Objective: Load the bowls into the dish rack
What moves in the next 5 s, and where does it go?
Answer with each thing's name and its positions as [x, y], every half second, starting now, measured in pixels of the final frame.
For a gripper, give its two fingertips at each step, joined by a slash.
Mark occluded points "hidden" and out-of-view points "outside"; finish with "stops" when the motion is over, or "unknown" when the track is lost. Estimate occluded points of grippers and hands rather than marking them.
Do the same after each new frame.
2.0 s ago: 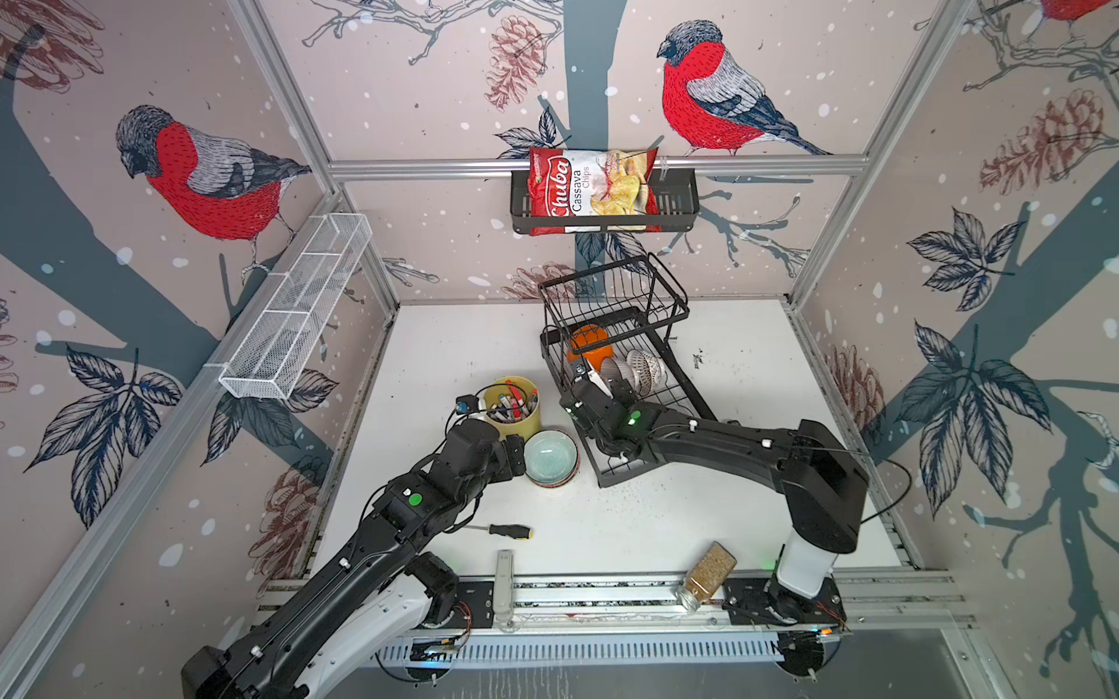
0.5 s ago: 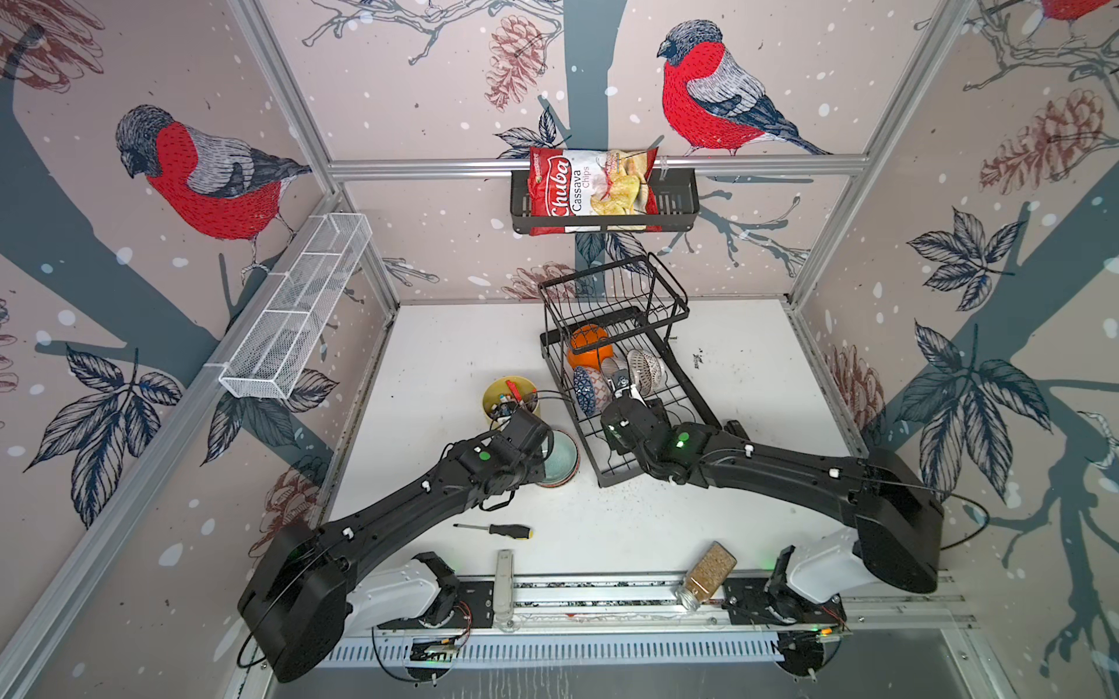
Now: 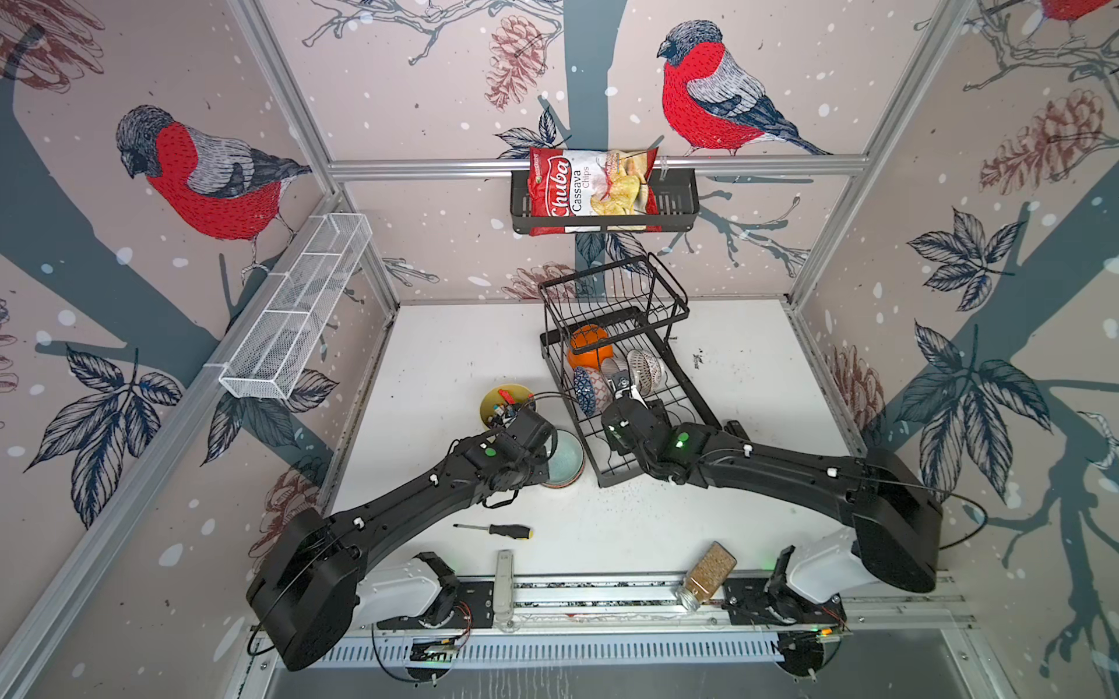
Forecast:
mint green bowl: [558, 456] [561, 461] [559, 458] [560, 451] [563, 445] [565, 441] [566, 438] [568, 437] [597, 424] [648, 411] [675, 405]
robot's left gripper: [529, 468]/[536, 467] [532, 465]/[534, 465] [529, 463]/[531, 463] [531, 452]/[533, 451] [537, 444]/[540, 444] [541, 439]/[543, 439] [542, 437]/[545, 437] [544, 434]/[546, 434] [530, 428]/[565, 427] [534, 422]/[571, 425] [544, 417]/[581, 428]
robot's right gripper: [611, 418]/[645, 405] [611, 418]/[645, 406] [608, 416]/[641, 404] [603, 416]/[636, 403] [587, 417]/[616, 403] [583, 420]/[605, 409] [583, 419]/[595, 413] [587, 420]/[591, 419] [614, 407]/[617, 405] [674, 392]/[677, 391] [699, 382]/[702, 381]

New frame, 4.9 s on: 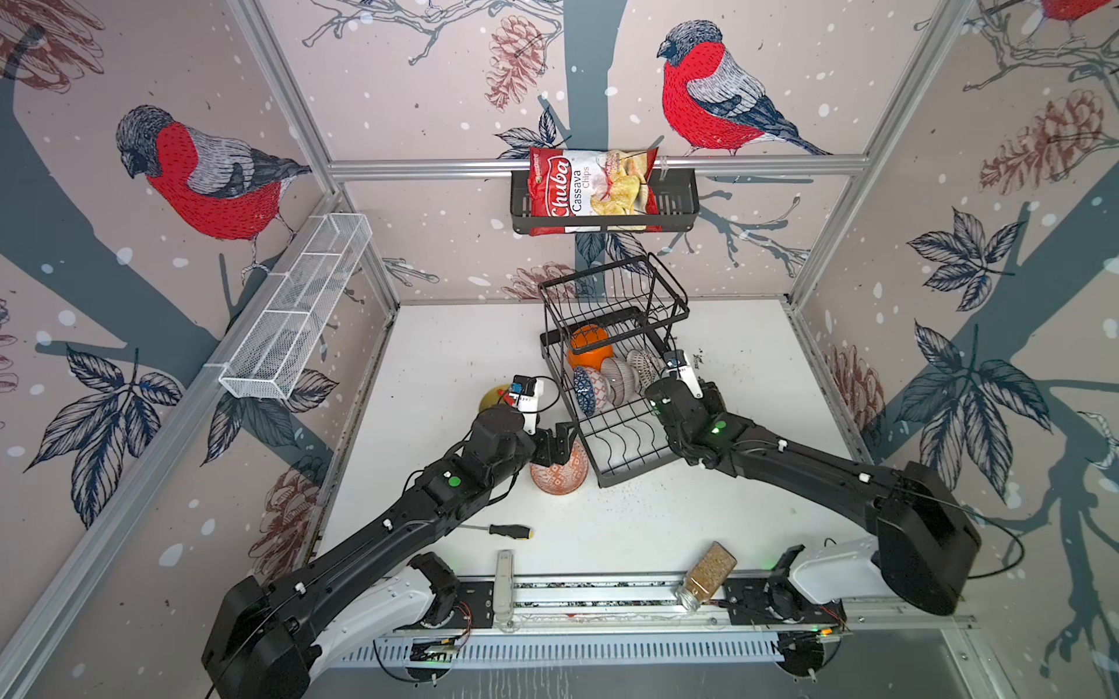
robot's left gripper: [541, 417]/[578, 425] [559, 419]/[592, 431] [558, 420]/[591, 431] [559, 419]/[593, 430] [559, 419]/[592, 431] [558, 419]/[591, 432] [558, 419]/[591, 432] [558, 419]/[591, 431] [554, 421]/[589, 430] [549, 434]/[584, 438] [542, 442]/[579, 443]
robot's right gripper: [698, 384]/[701, 383] [695, 381]/[698, 380] [699, 392]/[702, 391] [693, 395]/[695, 394] [686, 395]/[688, 394] [681, 399]/[684, 397] [668, 408]/[683, 398] [653, 399]/[683, 383] [625, 388]/[664, 375] [610, 390]/[650, 379] [601, 400]/[633, 391]

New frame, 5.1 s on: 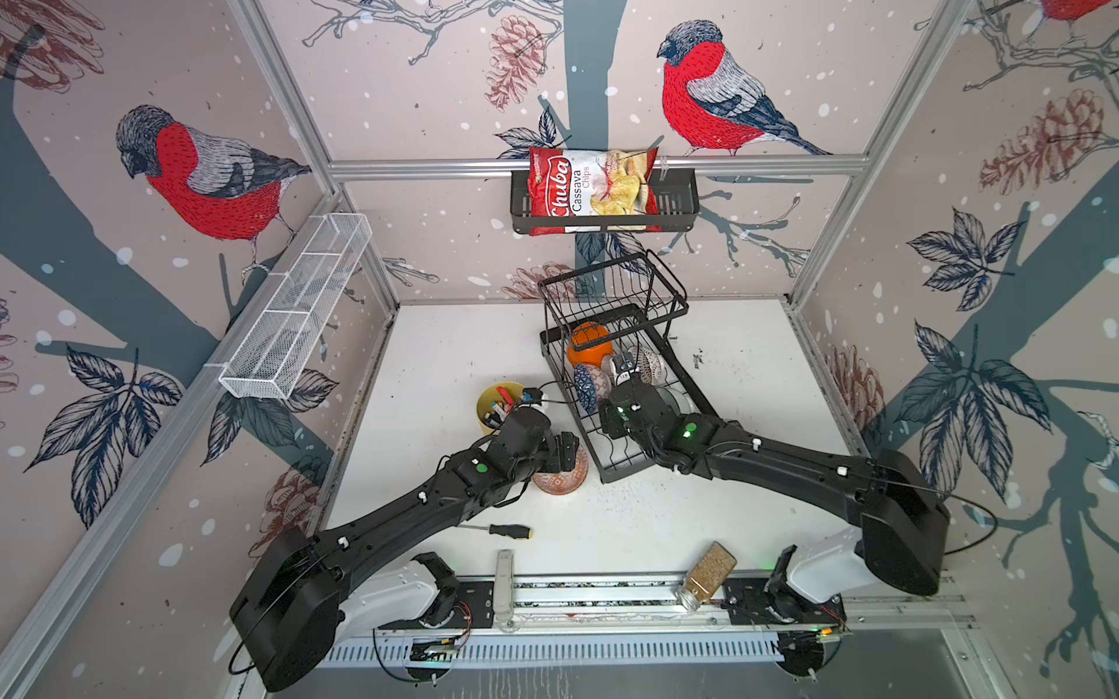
robot's left gripper: [541, 441]/[578, 442] [525, 438]/[562, 437] [512, 437]/[550, 434] stops
robot's right gripper: [600, 401]/[631, 392] [588, 414]/[612, 405] [567, 433]/[584, 424] [570, 448]/[586, 439] [570, 448]/[584, 441] [571, 449]/[580, 444] stops

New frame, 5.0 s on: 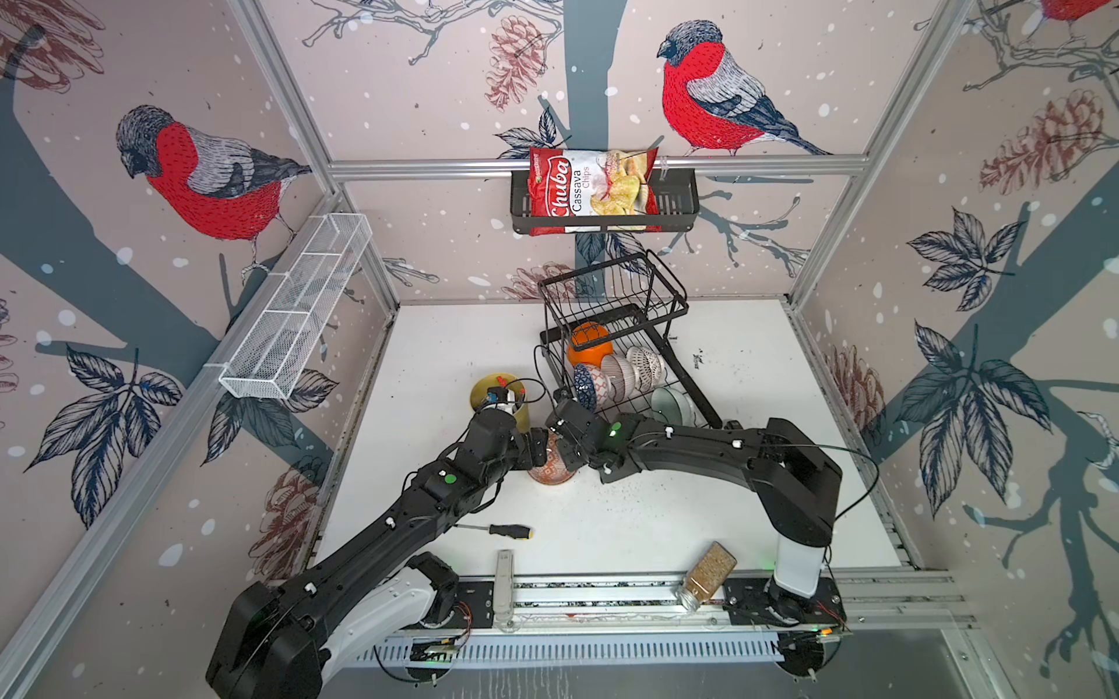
red patterned bowl: [553, 456] [554, 451] [560, 442] [581, 429] [615, 417] [635, 418] [639, 421] stops
robot's left gripper: [509, 435]/[546, 434] [509, 435]/[546, 433] [509, 430]/[547, 428] [518, 419]/[556, 420] [540, 416]/[573, 421] [546, 421]/[579, 426] [543, 422]/[576, 426] [539, 422]/[572, 426] [532, 424]/[567, 427] stops
robot's right gripper: [571, 442]/[574, 440] [572, 438]/[574, 437] [576, 429]/[578, 428] [604, 417]/[607, 416] [643, 403]/[645, 402] [661, 402]/[664, 401] [672, 399]/[675, 398] [676, 402]/[679, 402] [660, 404]/[662, 402] stops

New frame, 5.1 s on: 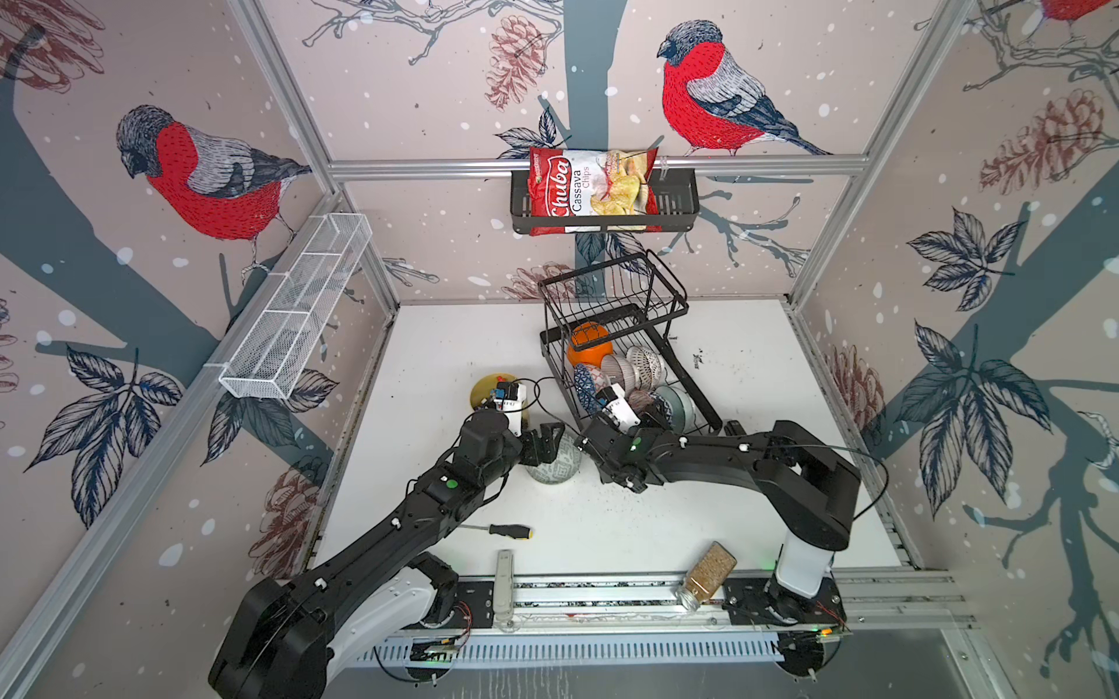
robot's left gripper: [529, 423]/[563, 426] [528, 422]/[563, 426] [528, 422]/[563, 425] [527, 422]/[562, 426] [527, 422]/[561, 426] [524, 425]/[559, 427] [523, 428]/[558, 428] [523, 450]/[558, 448] [523, 465]/[558, 465] [526, 455]/[562, 455] [514, 456]/[548, 455]
robot's right gripper: [659, 404]/[660, 402] [655, 406]/[656, 405] [649, 409]/[650, 408] [640, 413]/[645, 409] [629, 418]/[643, 405] [622, 418]/[645, 399] [621, 401]/[653, 385] [628, 397]/[668, 385] [627, 405]/[667, 393] stops

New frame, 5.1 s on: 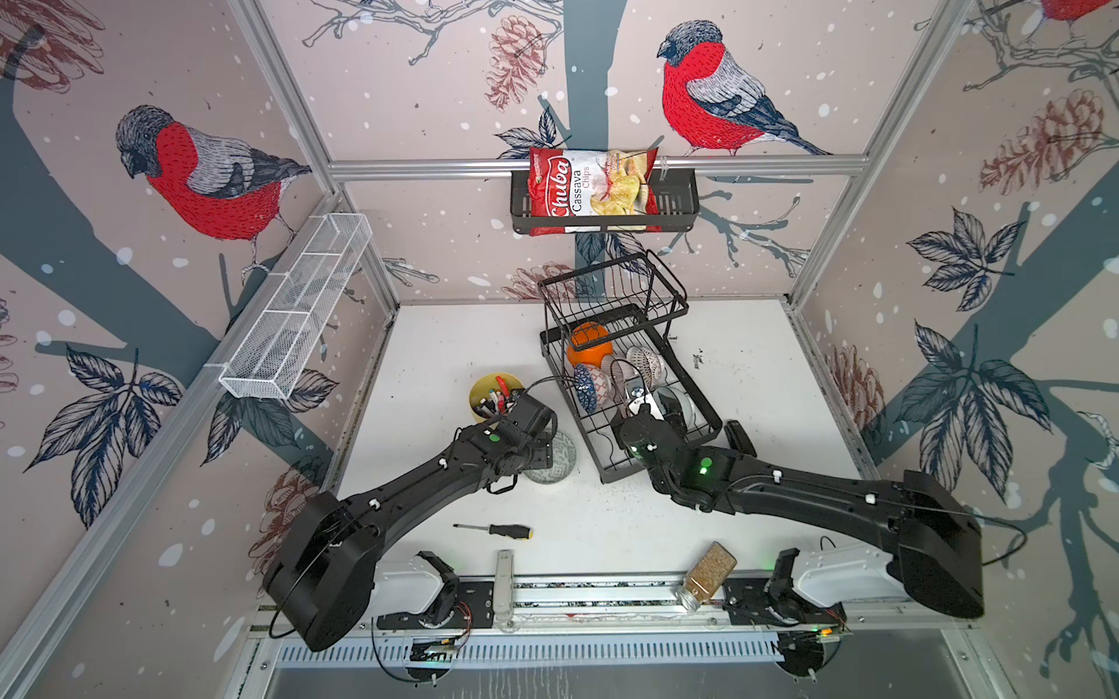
robot's left gripper: [514, 453]/[546, 452] [517, 467]/[535, 466] [518, 459]/[537, 458] [513, 448]/[533, 446] [504, 444]/[522, 441] [510, 472]/[524, 468] [523, 473]/[533, 469] [527, 472]/[532, 470] [528, 470]/[530, 469] [528, 460]/[531, 459] [535, 449]/[538, 449]
robot's right gripper: [620, 410]/[658, 397] [615, 414]/[653, 399] [614, 414]/[652, 400] [612, 416]/[649, 401] [610, 416]/[647, 401] [608, 420]/[645, 403] [612, 421]/[649, 405] [613, 423]/[650, 407] [614, 423]/[651, 407] [601, 416]/[639, 402] [573, 421]/[604, 405]

